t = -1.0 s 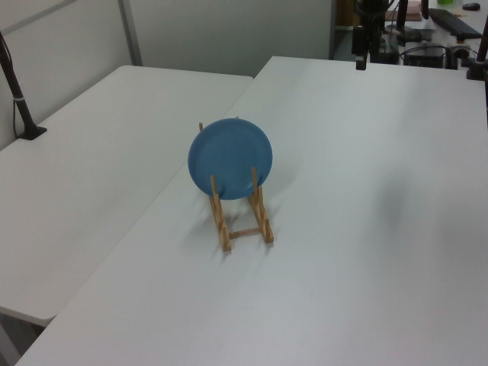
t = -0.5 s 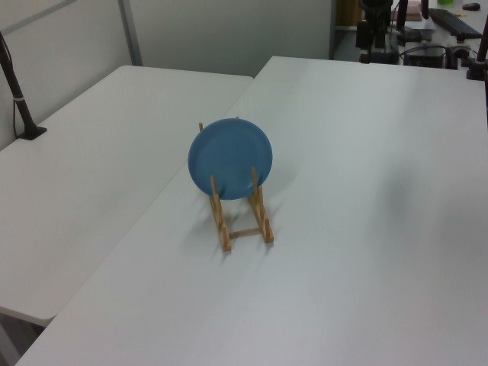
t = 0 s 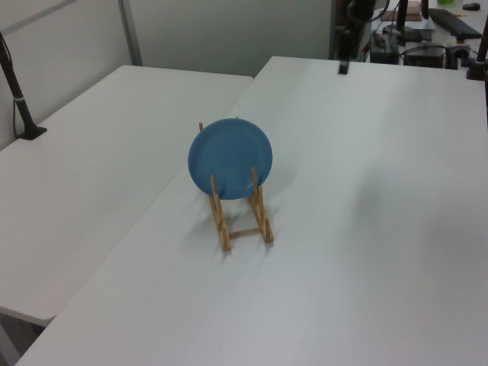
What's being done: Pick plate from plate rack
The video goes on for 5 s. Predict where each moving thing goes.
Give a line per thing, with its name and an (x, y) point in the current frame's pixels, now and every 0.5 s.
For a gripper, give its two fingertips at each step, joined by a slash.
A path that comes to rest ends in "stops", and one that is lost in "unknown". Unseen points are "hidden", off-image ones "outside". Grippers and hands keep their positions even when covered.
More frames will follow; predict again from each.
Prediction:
blue plate: (230, 159) (230, 159) (230, 159) (230, 159) (230, 156) (228, 149) (223, 129) (233, 115) (268, 121) (350, 144) (374, 183)
gripper: (354, 58)/(345, 73) (300, 99)/(294, 122) (280, 106)/(268, 131) (264, 107)/(253, 127) (260, 114)/(251, 131) (253, 117)/(252, 118) (249, 94)/(248, 95) (258, 83)/(257, 84) (284, 88)/(283, 89) (335, 109)/(336, 110) (351, 157)/(352, 157)

